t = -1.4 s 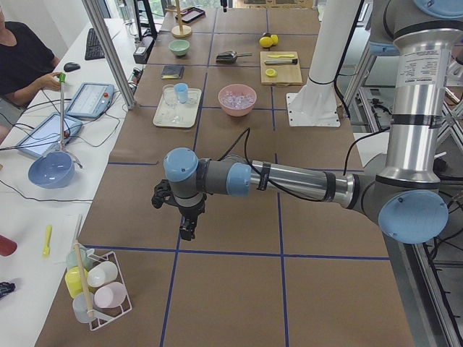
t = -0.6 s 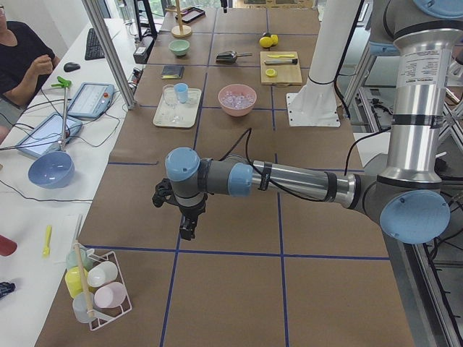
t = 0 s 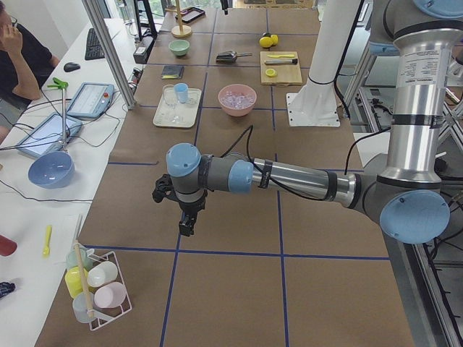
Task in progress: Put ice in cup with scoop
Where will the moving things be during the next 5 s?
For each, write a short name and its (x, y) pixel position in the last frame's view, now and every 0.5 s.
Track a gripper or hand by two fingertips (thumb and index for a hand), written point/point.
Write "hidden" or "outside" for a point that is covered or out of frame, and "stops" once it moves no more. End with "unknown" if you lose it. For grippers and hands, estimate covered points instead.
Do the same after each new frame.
robot's left gripper: (191, 231)/(202, 208) (190, 202)/(206, 185) (203, 159)/(222, 152) (218, 130)/(236, 127) (228, 123)/(245, 121) (229, 122)/(246, 120) (228, 121)/(245, 119) (228, 120)/(245, 118) stops
robot's right gripper: (228, 12)/(226, 7) (229, 14)/(226, 10) (229, 16)/(226, 12) (230, 17)/(227, 13) (237, 25)/(234, 20) (243, 40)/(243, 35) (245, 50)/(247, 44) (248, 55)/(249, 48) (248, 59)/(249, 51) (247, 59)/(248, 54) (246, 56)/(246, 55)

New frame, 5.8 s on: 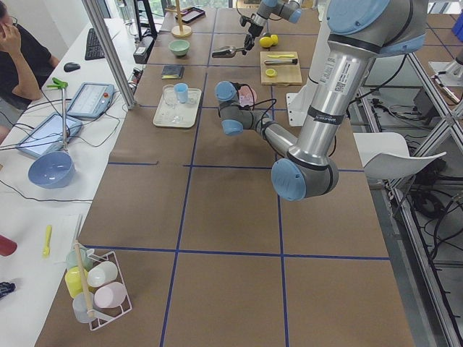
metal scoop: (228, 52) (227, 58) (226, 65) (227, 67) (229, 67) (233, 69) (237, 71) (239, 74) (239, 76) (240, 78) (240, 81)
robot's right gripper: (245, 52)/(244, 51) (244, 60)/(243, 58) (244, 61)/(242, 60) (244, 59)/(242, 58) (248, 59)/(246, 57) (251, 55)/(248, 54) (251, 56)/(248, 54) (251, 54)/(248, 53) (249, 58)/(246, 57) stops

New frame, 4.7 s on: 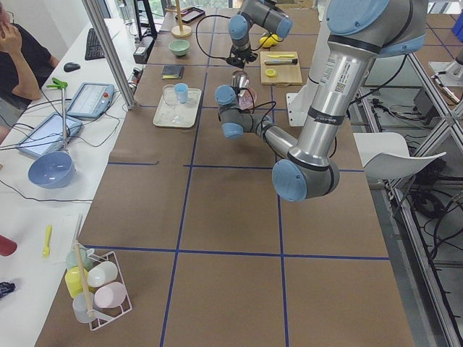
metal scoop: (240, 79) (240, 82) (240, 85) (239, 88) (239, 89) (239, 89) (239, 89) (240, 85) (241, 77) (228, 73) (209, 70)
robot's right gripper: (250, 59)/(246, 58) (248, 64)/(245, 63) (247, 69)/(244, 68) (248, 72)/(244, 71) (248, 75)/(244, 74) (249, 77)/(245, 76) (249, 78)/(245, 77) (249, 77)/(246, 77) (252, 71)/(248, 71) (247, 65)/(244, 65) (231, 63)/(229, 61)

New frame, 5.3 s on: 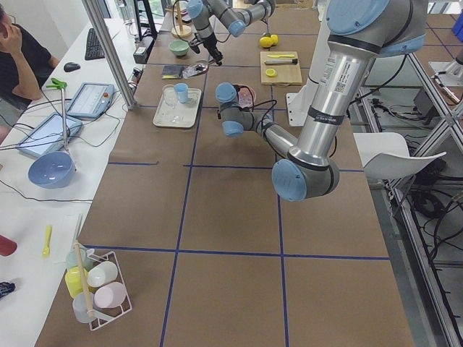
metal scoop: (199, 69) (194, 71) (190, 73) (188, 73) (190, 72) (191, 71) (191, 71) (190, 70) (190, 70) (190, 69) (193, 66)
human hand: (3, 27)/(4, 19) (3, 29)/(5, 23) (3, 31)/(7, 26) (16, 38)/(21, 35) (40, 50)/(46, 48) (64, 62)/(72, 61) (72, 66)/(80, 66) stops
robot's right gripper: (222, 63)/(220, 61) (214, 64)/(212, 62) (212, 66)/(211, 64) (211, 64)/(209, 63) (212, 62)/(211, 60) (214, 59)/(212, 57) (213, 56)/(211, 54) (212, 55)/(210, 53) stops

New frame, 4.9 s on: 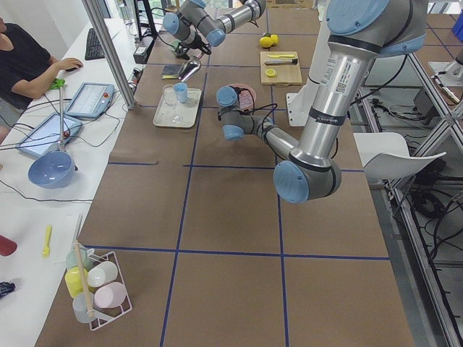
metal scoop: (190, 69) (198, 58) (206, 48) (214, 44) (220, 48) (227, 51) (230, 54) stops
robot's left gripper: (228, 119)/(245, 118) (223, 119)/(240, 117) (207, 119)/(225, 118) (193, 131)/(212, 128) (181, 148)/(200, 143) (175, 164)/(193, 155) (177, 173)/(195, 162) (178, 173)/(196, 162) (178, 175)/(196, 164) (186, 195)/(203, 182) (186, 239)/(199, 218)
robot's right gripper: (212, 51)/(210, 49) (218, 51)/(217, 49) (228, 46)/(228, 44) (237, 42)/(236, 40) (242, 47)/(242, 45) (248, 53)/(248, 51) (251, 54)/(250, 52) (252, 56)/(251, 54) (251, 57)/(251, 52) (246, 49)/(246, 41) (233, 30)/(235, 23)

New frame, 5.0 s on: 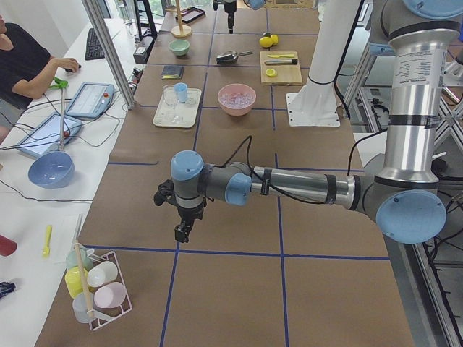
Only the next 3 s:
robot's left gripper: (186, 238)/(199, 218) (196, 240)/(204, 216) (199, 239)/(206, 214) (196, 234)/(204, 210) (194, 233)/(203, 210) (195, 235)/(203, 211) (189, 233)/(199, 209)
robot's right gripper: (233, 31)/(235, 23) (230, 18)/(230, 12) (229, 10)/(229, 4) (227, 10)/(228, 4) (228, 10)/(228, 4) (228, 14)/(228, 8) (228, 18)/(227, 12)

